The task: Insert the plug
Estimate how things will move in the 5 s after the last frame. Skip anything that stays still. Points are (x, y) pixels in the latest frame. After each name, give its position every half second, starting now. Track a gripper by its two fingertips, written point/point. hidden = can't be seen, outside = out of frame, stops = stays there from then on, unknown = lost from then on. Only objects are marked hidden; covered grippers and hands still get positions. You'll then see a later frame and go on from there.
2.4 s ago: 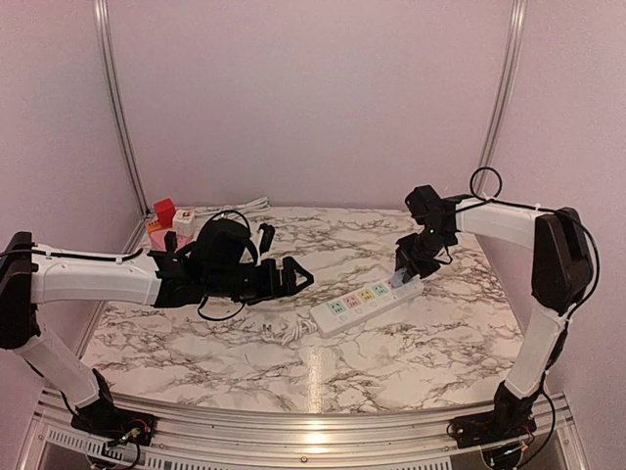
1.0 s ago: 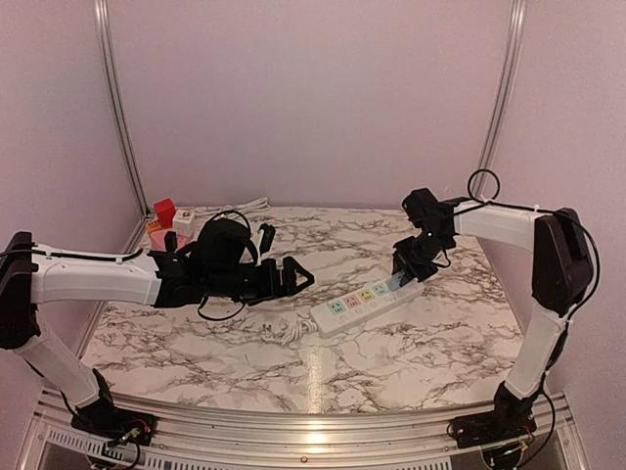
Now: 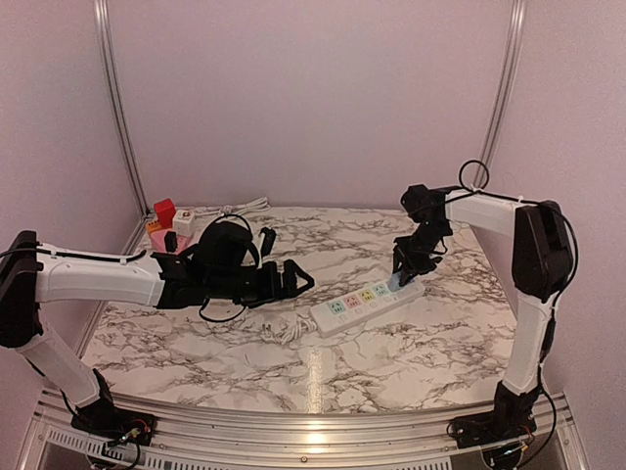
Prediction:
robot's left gripper: (282, 292)/(313, 283) (278, 296)/(309, 286) (277, 296)/(308, 287) (277, 296)/(308, 287) (278, 296)/(308, 287) (269, 288)/(301, 280) (216, 259)/(250, 250) (208, 259)/(242, 252) (221, 262)/(251, 250) (217, 272)/(247, 258) (213, 271)/(242, 256)
robot's right gripper: (398, 278)/(402, 284) (398, 280)/(402, 285) (398, 280)/(402, 285) (405, 287)/(413, 296) (408, 282)/(424, 297) (406, 232)/(435, 257) (397, 219)/(436, 237) (408, 214)/(448, 231) (409, 219)/(448, 235) stops

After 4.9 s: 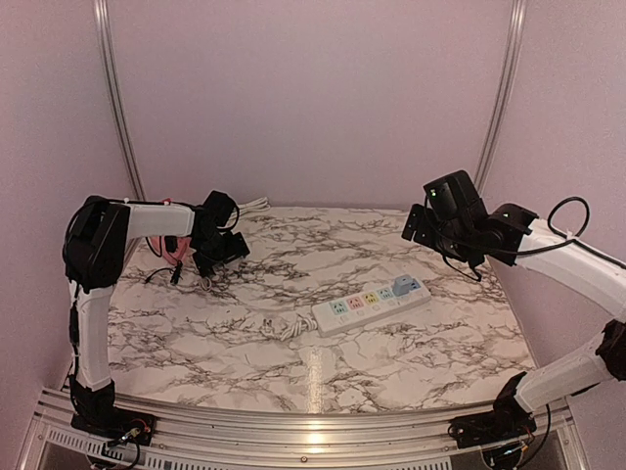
white charger with pink cable: (219, 277) (219, 277) (219, 277) (219, 277) (225, 275) (259, 262) (275, 259) (286, 260) (283, 260) (314, 268) (330, 293)
robot's left gripper: (213, 272)/(242, 256) (215, 270)/(241, 257) (208, 278)/(232, 268) (209, 281)/(221, 277) (226, 283)/(237, 280) (257, 263)/(270, 264) (277, 269)/(289, 273) (286, 268)/(297, 272) (282, 268)/(298, 275) (276, 255)/(295, 280) (297, 246)/(304, 292)
robot's right gripper: (409, 223)/(447, 238) (409, 225)/(447, 240) (410, 231)/(447, 246) (412, 232)/(449, 249) (391, 233)/(428, 246) (336, 250)/(370, 256) (298, 252)/(324, 259) (288, 260)/(302, 263) (288, 262)/(293, 263) (314, 265)/(320, 263) (335, 293)/(339, 289)

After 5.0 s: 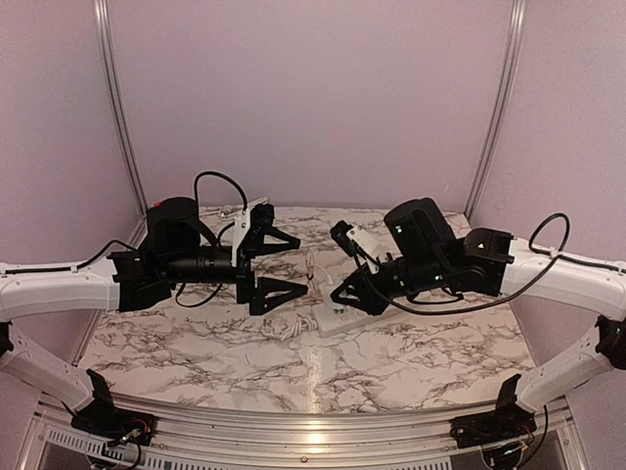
white charger with pink cable: (331, 295) (329, 312) (331, 310) (331, 310) (330, 310) (331, 309) (335, 308) (336, 307) (335, 307) (339, 303) (346, 285)
robot's left gripper: (300, 245)/(307, 291) (326, 285)/(317, 327) (328, 303)/(322, 323) (331, 303)/(323, 323) (330, 306)/(324, 322) (332, 304)/(326, 319) (334, 303)/(328, 317) (334, 303)/(329, 316) (331, 308)/(329, 313) (334, 305)/(333, 311) (340, 285)/(342, 291)
robot's right gripper: (334, 296)/(338, 292) (331, 317)/(335, 311) (338, 318)/(342, 312) (337, 317)/(341, 311) (335, 319)/(339, 314) (334, 317)/(338, 311) (339, 316)/(343, 310) (342, 317)/(345, 311) (337, 317)/(341, 310) (333, 322)/(352, 292) (366, 277)/(404, 253)

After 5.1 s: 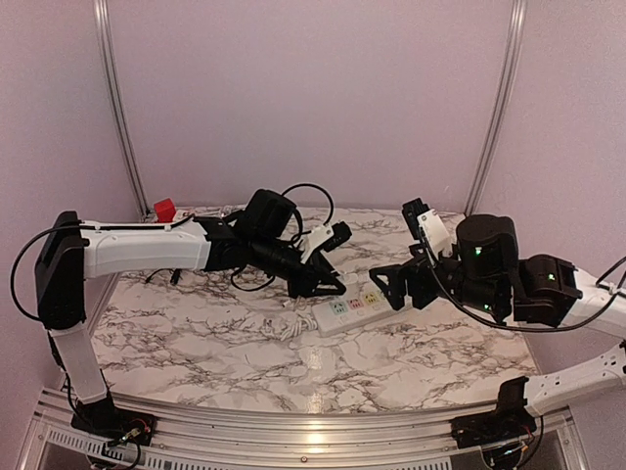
white charger with pink cable: (347, 282) (356, 278) (363, 277) (369, 278) (372, 286) (374, 288) (374, 288) (375, 289) (374, 290) (375, 290) (379, 291)
robot's left gripper: (341, 284)/(343, 290) (347, 277)/(350, 282) (354, 276)/(358, 281) (363, 279)/(366, 283) (365, 288)/(368, 293) (367, 290)/(370, 295) (366, 290)/(370, 295) (367, 291)/(371, 297) (365, 294)/(369, 299) (368, 293)/(371, 298) (371, 297)/(375, 302)
robot's right gripper: (372, 272)/(411, 250) (398, 253)/(441, 244) (395, 262)/(438, 255) (395, 266)/(438, 260) (395, 269)/(438, 263) stops

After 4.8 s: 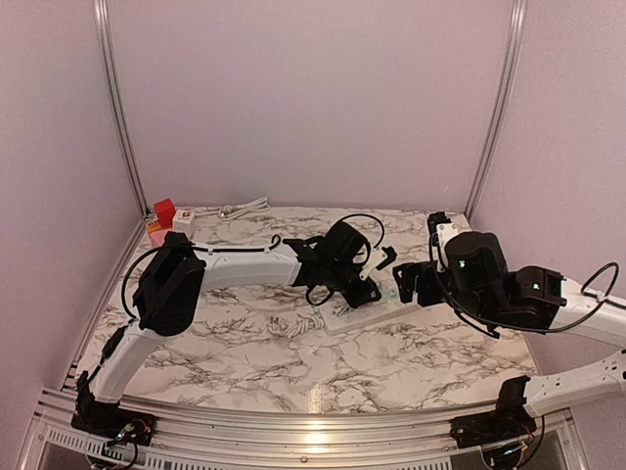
robot's left gripper: (371, 297)/(375, 301) (372, 298)/(376, 303) (372, 297)/(376, 302) (371, 295)/(377, 303) (364, 301)/(373, 312) (352, 290)/(365, 305) (332, 269)/(347, 285) (335, 278)/(348, 294) (303, 271)/(324, 290) (225, 231)/(258, 241) (211, 224)/(243, 232)
robot's right gripper: (395, 269)/(437, 264) (395, 273)/(438, 267) (395, 274)/(438, 267) (395, 275)/(437, 269) (395, 275)/(437, 269) (395, 276)/(436, 270) (389, 276)/(431, 270) (390, 280)/(431, 274) (389, 282)/(430, 276) (391, 284)/(431, 278) (385, 290)/(426, 283)

